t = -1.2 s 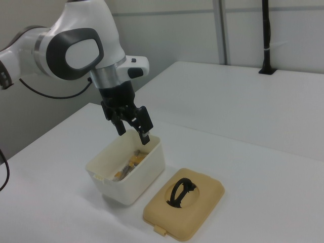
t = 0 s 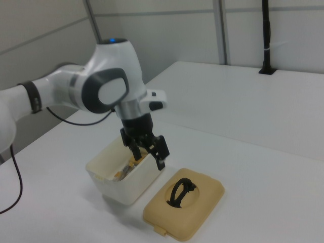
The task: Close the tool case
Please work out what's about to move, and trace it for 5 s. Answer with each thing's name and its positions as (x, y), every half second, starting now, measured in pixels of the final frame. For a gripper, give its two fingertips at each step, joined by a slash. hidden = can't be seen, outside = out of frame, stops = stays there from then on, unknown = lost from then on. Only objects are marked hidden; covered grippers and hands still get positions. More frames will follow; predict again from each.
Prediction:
tan lid with black handle: (184, 204) (184, 204) (184, 204) (184, 204) (186, 203) (187, 203) (178, 189) (166, 171) (154, 153) (138, 150) (124, 150)
gripper: (161, 168)/(140, 159) (174, 183)/(152, 175) (183, 191)/(162, 184) (183, 196)/(172, 192) (182, 195)/(176, 193) (181, 192)/(178, 192) (183, 182)/(181, 181) (176, 164)/(173, 163) (147, 139)/(145, 138) (125, 139)/(123, 138) (114, 140)/(112, 139)

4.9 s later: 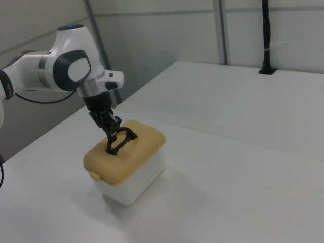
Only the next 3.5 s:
gripper: (115, 140)/(113, 139) (115, 139)/(113, 138) (114, 138)/(113, 138) (116, 139)/(114, 138) (111, 142)/(109, 141) (112, 142)/(110, 141) (115, 144)/(110, 142) (122, 138)/(107, 134)

